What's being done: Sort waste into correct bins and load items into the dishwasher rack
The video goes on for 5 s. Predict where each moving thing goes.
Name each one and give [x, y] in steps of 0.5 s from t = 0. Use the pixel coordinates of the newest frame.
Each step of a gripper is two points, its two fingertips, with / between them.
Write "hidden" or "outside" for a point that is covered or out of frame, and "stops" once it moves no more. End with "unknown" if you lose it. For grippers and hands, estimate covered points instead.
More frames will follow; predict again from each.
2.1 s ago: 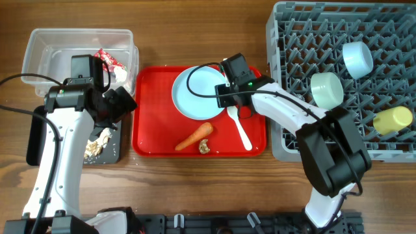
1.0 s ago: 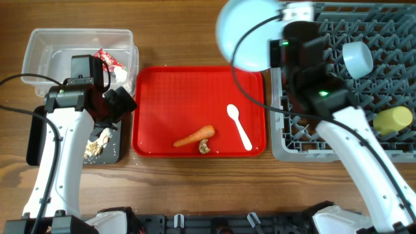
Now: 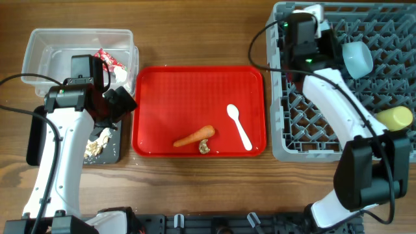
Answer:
light blue plate: [312, 36] hidden [292, 45] stops
white plastic spoon: [239, 126] [239, 126] [239, 126] [240, 126] [241, 127] [250, 117] [261, 104] [273, 109] [286, 115] stops
robot's left gripper: [102, 128]/[130, 107] [102, 128]/[130, 107] [102, 128]/[130, 107] [102, 128]/[130, 107] [102, 128]/[130, 107] [102, 128]/[130, 107] [102, 128]/[130, 107] [102, 128]/[130, 107] [102, 128]/[130, 107] [102, 128]/[130, 107] [112, 121]/[141, 104]
robot's right gripper: [327, 37]/[327, 37] [280, 56]/[304, 46] [232, 96]/[252, 89] [223, 115]/[242, 109] [233, 116]/[244, 113] [236, 115]/[245, 113] [256, 90]/[267, 87] [286, 91]/[298, 89] [284, 100]/[294, 97] [281, 101]/[295, 99] [284, 94]/[310, 95]

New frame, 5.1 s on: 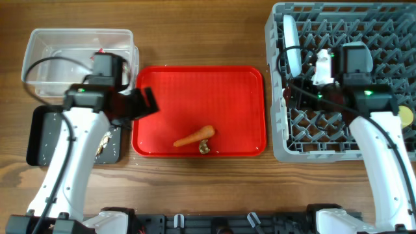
orange carrot: [195, 136] [195, 136] [195, 137] [194, 138] [191, 134] [186, 129] [114, 117] [64, 133] [72, 140] stops
small brown food scrap: [204, 147] [204, 147] [208, 148] [213, 149] stops
robot's left gripper: [126, 117]/[157, 106] [169, 124]/[199, 132] [170, 133]/[196, 142] [187, 129]/[209, 140] [192, 132]/[200, 136] [184, 124]/[189, 126] [96, 110]/[102, 107] [58, 131]/[61, 126] [71, 141]/[76, 134] [62, 131]/[76, 112] [166, 115]/[194, 114]
robot's right gripper: [285, 94]/[313, 98] [299, 102]/[330, 111] stops

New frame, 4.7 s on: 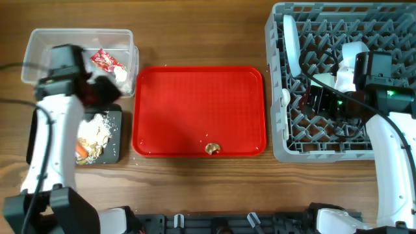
small brown food scrap: [213, 149] [213, 149] [211, 149] hidden hidden hidden hidden hidden [81, 123] hidden [81, 123]
robot's left gripper: [98, 109]/[117, 94] [189, 129]/[218, 134] [202, 144]/[219, 149] [202, 148]/[223, 154] [210, 150]/[214, 152] [185, 129]/[185, 129] [94, 114]/[94, 114] [76, 126]/[78, 123] [77, 129]/[84, 120] [128, 117]/[159, 108] [114, 131]/[147, 123]
robot's right gripper: [300, 103]/[332, 111] [300, 103]/[332, 111] [300, 104]/[332, 111] [300, 104]/[332, 111] [300, 105]/[332, 112] [300, 105]/[332, 112] [300, 105]/[332, 113] [300, 106]/[332, 113] [300, 105]/[332, 113] [260, 105]/[290, 100] [272, 109]/[305, 104]

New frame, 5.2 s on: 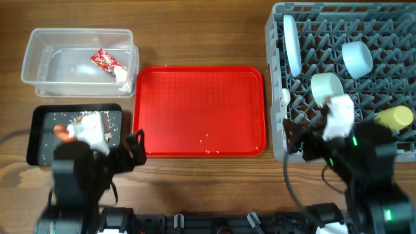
robot's left gripper: [107, 138]/[142, 132] [102, 152]/[137, 147] [104, 161]/[139, 155] [104, 161]/[139, 155] [104, 161]/[139, 155] [104, 161]/[139, 155] [104, 161]/[139, 155] [105, 141]/[138, 137] [114, 123]/[147, 125] [110, 123]/[144, 124] [109, 124]/[143, 123]
robot's right gripper: [284, 121]/[320, 114] [291, 132]/[328, 125] [293, 137]/[331, 130] [296, 119]/[333, 113] [290, 121]/[325, 116] stops

